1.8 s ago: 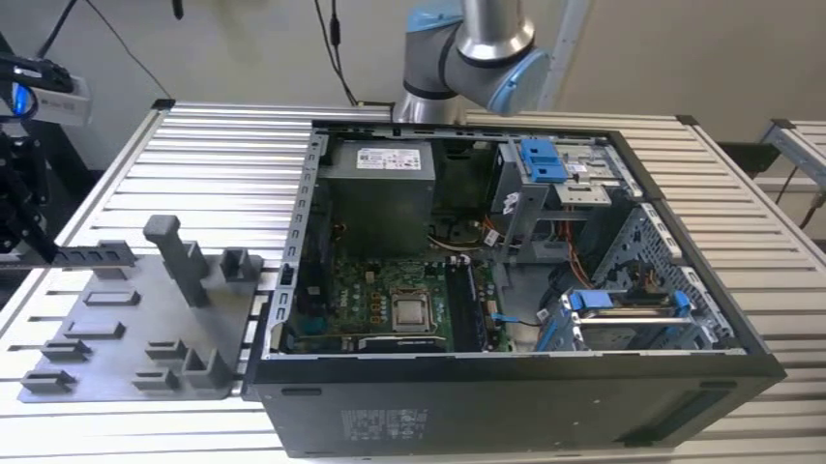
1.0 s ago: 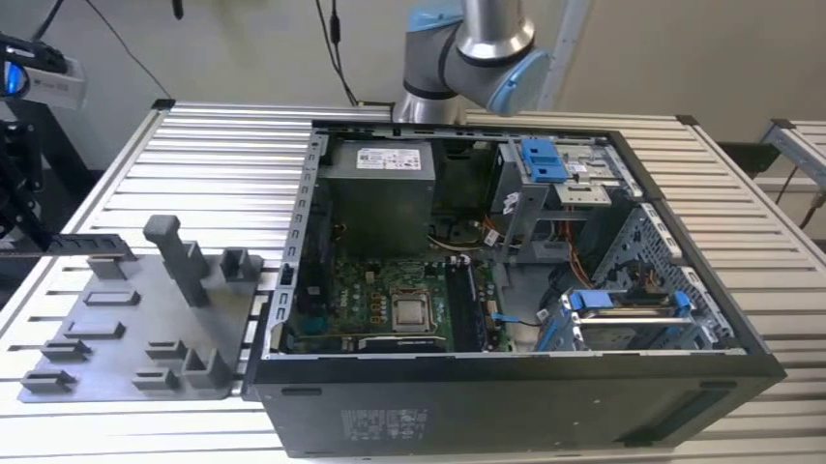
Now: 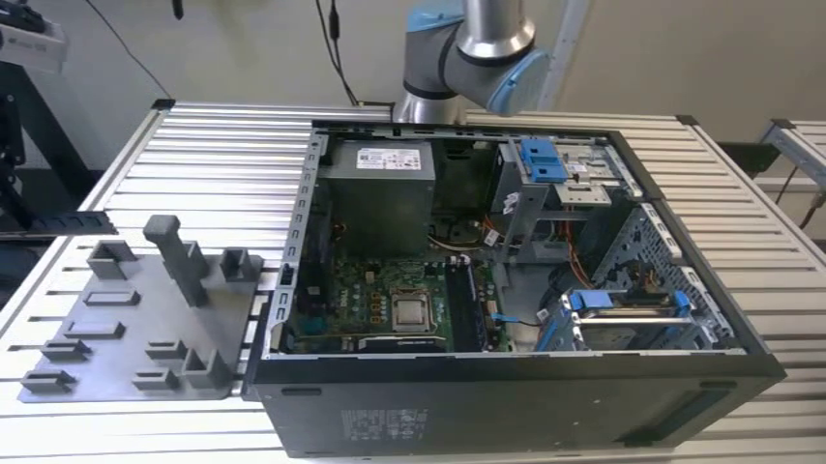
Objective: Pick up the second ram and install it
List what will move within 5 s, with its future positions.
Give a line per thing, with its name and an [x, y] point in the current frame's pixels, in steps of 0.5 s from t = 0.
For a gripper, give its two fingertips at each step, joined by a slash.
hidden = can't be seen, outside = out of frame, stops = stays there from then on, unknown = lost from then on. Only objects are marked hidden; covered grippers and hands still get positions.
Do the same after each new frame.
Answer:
RAM stick: [32, 224] [24, 215] [23, 213] [26, 213] [32, 213] [46, 213] [59, 213] [72, 213] [87, 213] [104, 213] [122, 213]
gripper: [20, 224]/[18, 227] [11, 212]/[8, 216] [10, 211]/[7, 215] [9, 211]/[7, 215] [15, 211]/[13, 215] [28, 211]/[25, 215] [43, 211]/[41, 215] [59, 211]/[57, 215] [75, 211]/[73, 215] [93, 211]/[91, 215] [111, 211]/[109, 215]

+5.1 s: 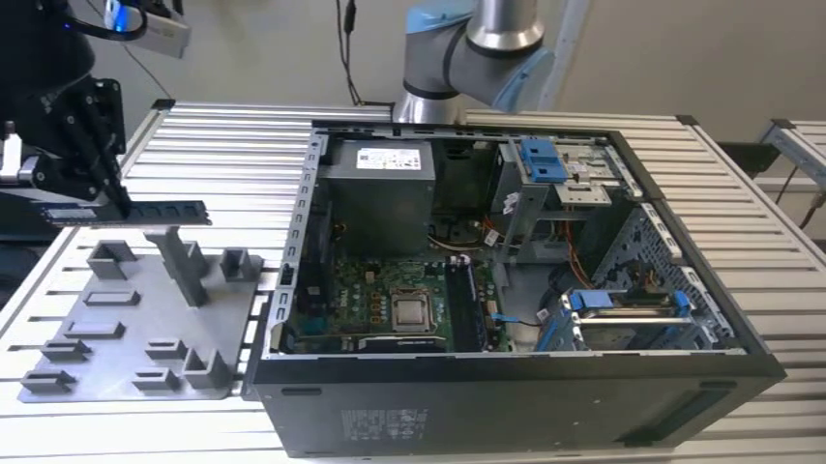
RAM stick: [125, 213] [145, 213] [164, 213] [183, 213] [202, 213] [218, 213] [234, 213] [247, 213] [260, 213] [278, 213] [301, 213]
gripper: [115, 211]/[113, 215] [134, 211]/[132, 215] [155, 211]/[153, 215] [176, 211]/[175, 215] [195, 211]/[194, 215] [211, 211]/[210, 215] [229, 211]/[228, 215] [246, 211]/[245, 215] [254, 211]/[253, 215] [272, 211]/[271, 215] [294, 211]/[294, 215]

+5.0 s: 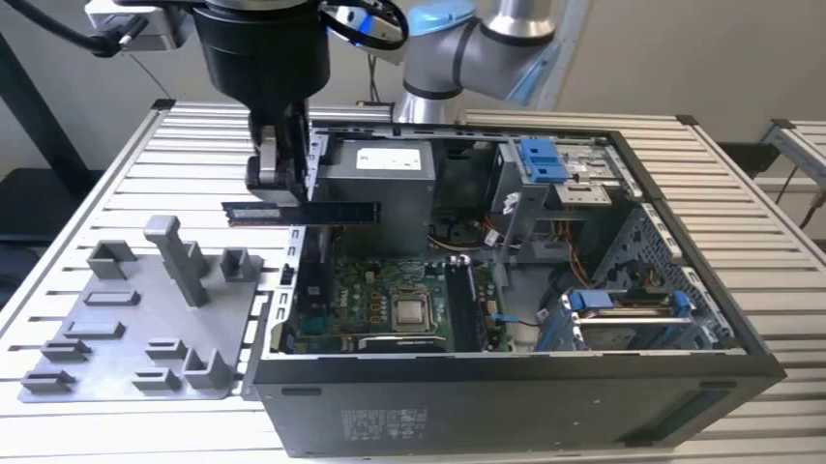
RAM stick: [301, 213] [323, 213] [345, 213] [365, 213] [384, 213] [403, 213] [422, 213] [442, 213] [462, 213] [478, 213] [491, 213]
gripper: [294, 211]/[294, 215] [316, 211]/[316, 215] [338, 211]/[338, 215] [358, 211]/[358, 215] [379, 211]/[379, 215] [399, 211]/[399, 215] [418, 211]/[418, 215] [437, 211]/[438, 215] [456, 211]/[457, 215] [474, 211]/[475, 215] [484, 211]/[485, 215]

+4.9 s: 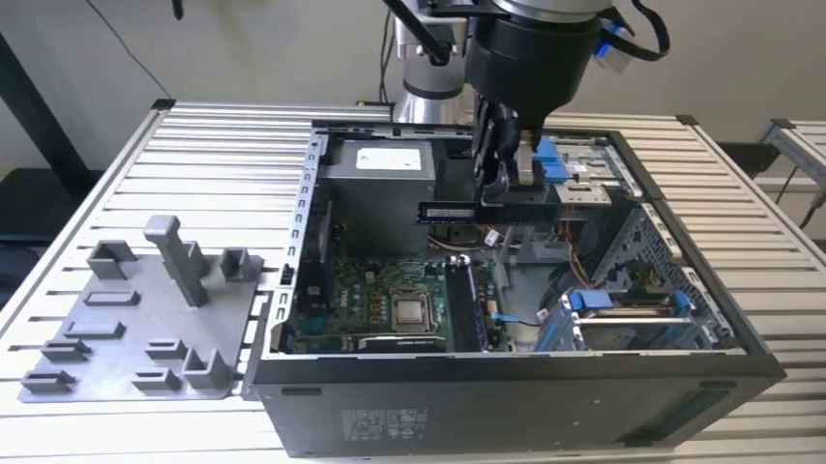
RAM stick: [489, 213] [496, 213] [500, 210] [499, 204] [497, 198] [495, 188] [492, 178] stops
gripper: [483, 211]/[483, 215] [492, 211]/[492, 215] [496, 211]/[496, 215] [495, 210]/[496, 214] [493, 201]/[493, 204] [489, 187]/[489, 190] [485, 175]/[486, 178] stops

